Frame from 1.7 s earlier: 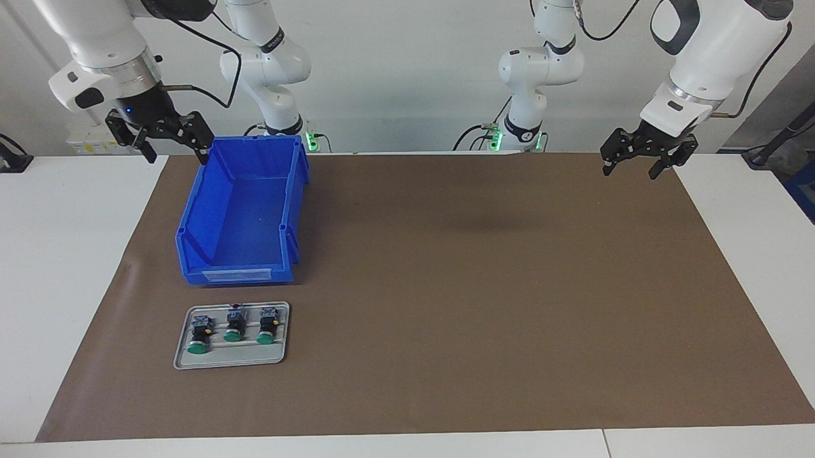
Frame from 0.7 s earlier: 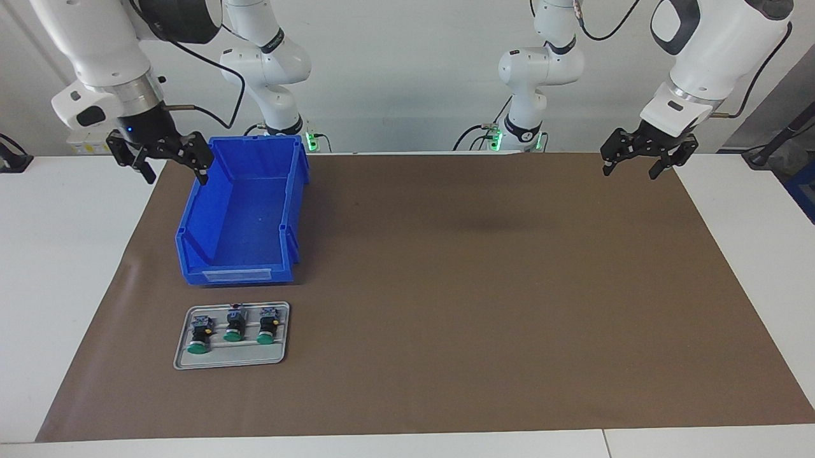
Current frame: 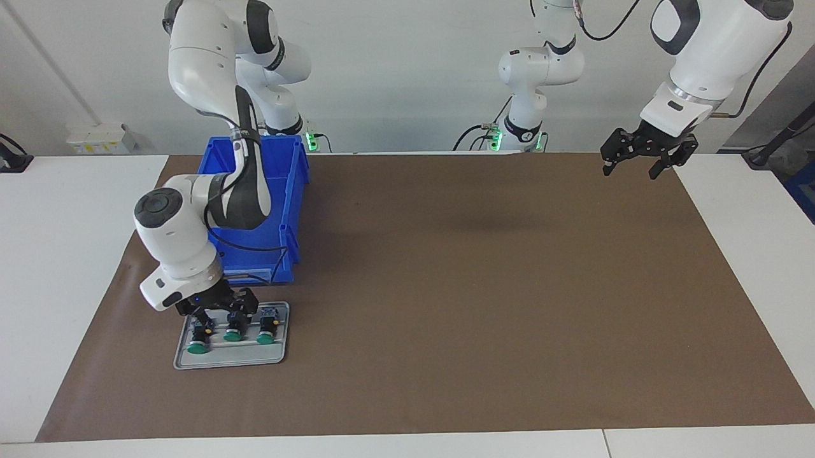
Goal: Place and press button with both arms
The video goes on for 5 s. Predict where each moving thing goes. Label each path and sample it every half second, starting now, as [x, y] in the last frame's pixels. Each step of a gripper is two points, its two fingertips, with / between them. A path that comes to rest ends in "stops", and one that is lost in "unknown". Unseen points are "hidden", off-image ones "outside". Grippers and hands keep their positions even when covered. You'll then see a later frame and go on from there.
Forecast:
green-capped push button: [234, 323] [234, 323] [234, 323] [229, 326] [299, 302] [372, 277] [424, 259] [433, 257] stops
robot's right gripper: [206, 324]/[247, 323] [216, 326]/[253, 321] [229, 325]/[242, 323] [227, 322]/[241, 324] [313, 306]/[321, 315] [409, 264]/[413, 275] [430, 253]/[433, 262] [430, 252]/[432, 264] [423, 245]/[433, 269] [349, 244]/[370, 269] [235, 232]/[266, 251]

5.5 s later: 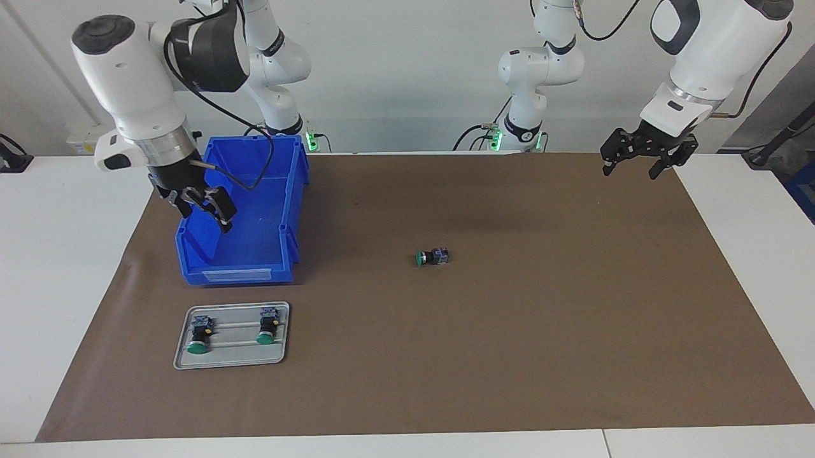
green-capped push button: [433, 257] [433, 257] [433, 257] [433, 257] [433, 257] [433, 257] [433, 257] [431, 256] [430, 257] [439, 256] [451, 255]
robot's left gripper: [609, 172]/[652, 174] [596, 170]/[640, 175] [509, 180]/[549, 198] [446, 212]/[472, 236] [422, 232]/[442, 257] [413, 245]/[431, 269] [416, 244]/[431, 268] [416, 249]/[425, 265] [417, 256]/[424, 266] [428, 253]/[437, 264] [443, 252]/[452, 264]
robot's right gripper: [169, 195]/[211, 204] [152, 160]/[198, 165] [156, 162]/[202, 167] [164, 167]/[211, 169] stops

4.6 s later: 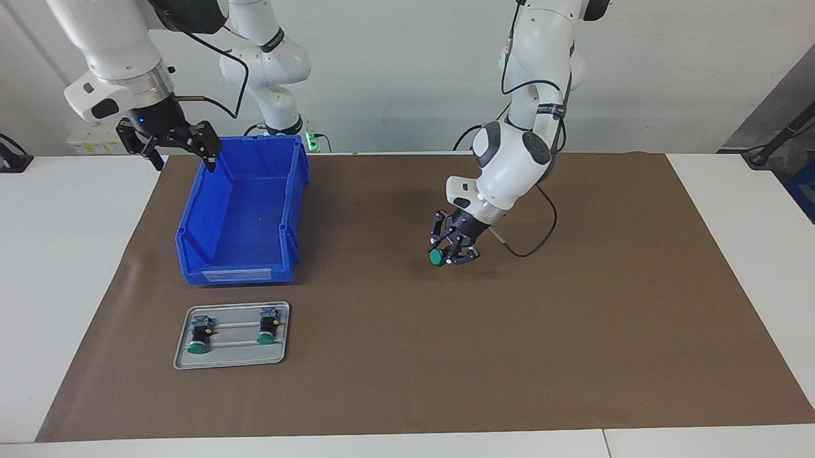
green-capped push button: [442, 256] [453, 254] [458, 252] [464, 252] [469, 252] stops
robot's left gripper: [431, 252]/[440, 264] [443, 251]/[453, 263] [459, 247]/[469, 258] [461, 240]/[471, 251] [459, 239]/[469, 250] [464, 233]/[486, 257] [482, 233]/[504, 258] [503, 232]/[526, 257] [520, 226]/[544, 252] [542, 227]/[573, 248] [564, 213]/[603, 227]

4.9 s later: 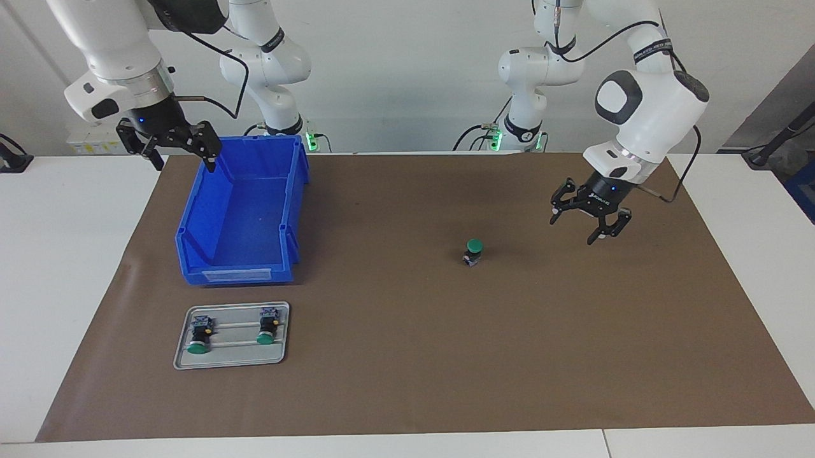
robot's left gripper: [561, 216]/[599, 232] [568, 212]/[607, 222] [572, 203]/[611, 210] [561, 201]/[588, 203] [494, 231]/[495, 231] [473, 244]/[474, 244] [478, 240]/[478, 240] [510, 229]/[538, 230] [584, 201]/[626, 204] [616, 174]/[662, 177] [614, 173]/[660, 176]
robot's right gripper: [162, 167]/[210, 169] [162, 167]/[210, 169] [162, 167]/[210, 169] [162, 167]/[210, 169] [162, 167]/[210, 169] [162, 167]/[210, 169] [162, 167]/[210, 169] [162, 167]/[210, 169] [161, 167]/[209, 169] [238, 177]/[285, 178] [389, 220]/[428, 219]

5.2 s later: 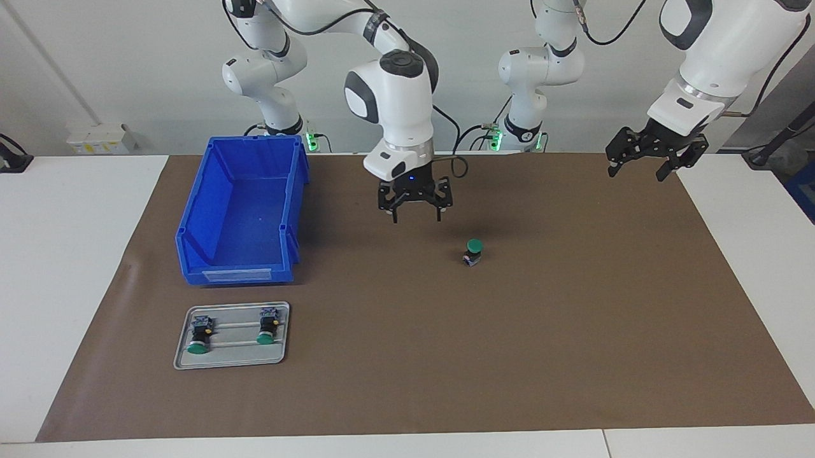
green-capped push button: [472, 252] [472, 252] [472, 252] [472, 251] [431, 251] [316, 248] [237, 239] [238, 230] [243, 231] [246, 235] [249, 238]
robot's right gripper: [427, 227]/[465, 222] [455, 247]/[489, 238] [458, 257]/[488, 245] [466, 255]/[478, 250] [434, 259]/[449, 256] [302, 250]/[321, 248] [217, 247]/[235, 245] [234, 232]/[249, 230] [236, 237]/[250, 236] [238, 239]/[256, 238] [218, 225]/[256, 224]

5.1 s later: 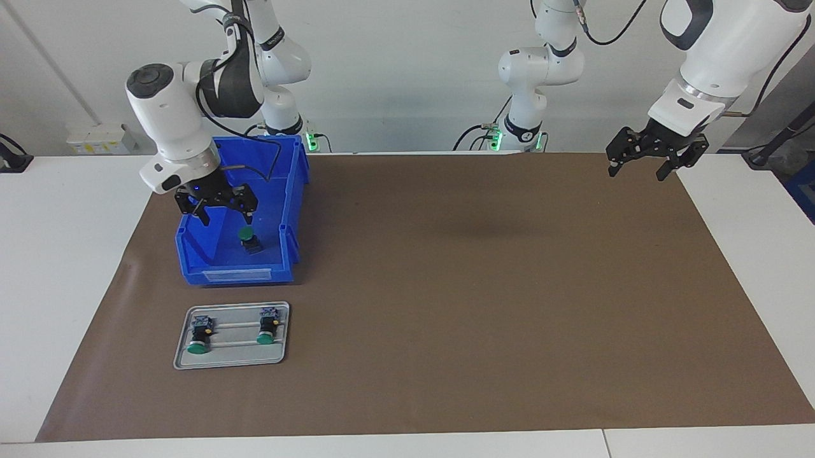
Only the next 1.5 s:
robot's right gripper: [211, 224]/[250, 222] [170, 191]/[214, 193] [131, 164]/[179, 169] [135, 169]/[183, 174]

